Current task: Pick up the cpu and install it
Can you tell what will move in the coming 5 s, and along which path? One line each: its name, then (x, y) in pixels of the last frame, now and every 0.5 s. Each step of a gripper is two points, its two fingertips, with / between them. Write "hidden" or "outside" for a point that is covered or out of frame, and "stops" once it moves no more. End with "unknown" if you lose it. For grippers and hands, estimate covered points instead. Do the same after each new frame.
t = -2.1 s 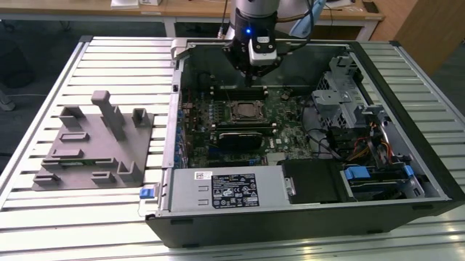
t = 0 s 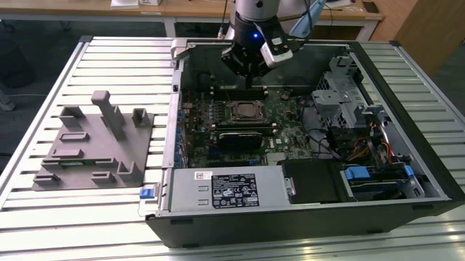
gripper: (247, 92)/(247, 92) (241, 93)/(241, 93) (239, 93)/(239, 93) (235, 94)/(235, 94) (228, 95)/(227, 95) (222, 96)/(222, 96) (219, 96)/(218, 96) (218, 93)/(218, 93) (220, 92)/(220, 92) (226, 92)/(226, 92) (233, 92)/(232, 92)

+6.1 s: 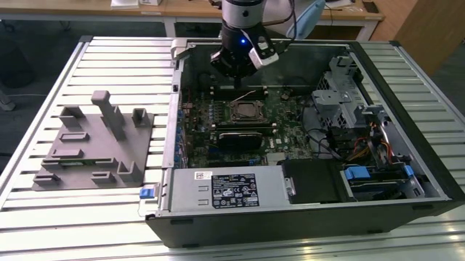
gripper: (237, 91)/(236, 91) (241, 93)/(241, 93) (243, 94)/(242, 94) (243, 96)/(243, 96) (244, 95)/(243, 95) (245, 95)/(245, 95) (246, 95)/(246, 95) (248, 95)/(247, 95) stops

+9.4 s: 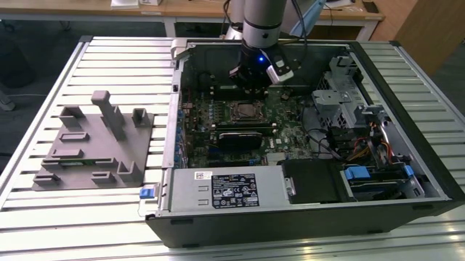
thin metal CPU socket lever: (264, 112) (264, 112) (264, 112) (264, 112) (264, 112) (264, 112) (262, 112) (261, 112) (260, 112) (257, 112) (254, 113)

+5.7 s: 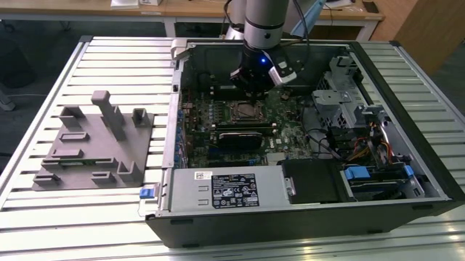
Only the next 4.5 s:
gripper: (252, 105)/(252, 105) (252, 102)/(252, 102) (253, 102)/(253, 102) (253, 106)/(253, 106) (253, 108)/(253, 108) (253, 108)/(253, 108) (253, 111)/(253, 111) (254, 113)/(254, 113) (254, 116)/(254, 116) (255, 118)/(254, 118)

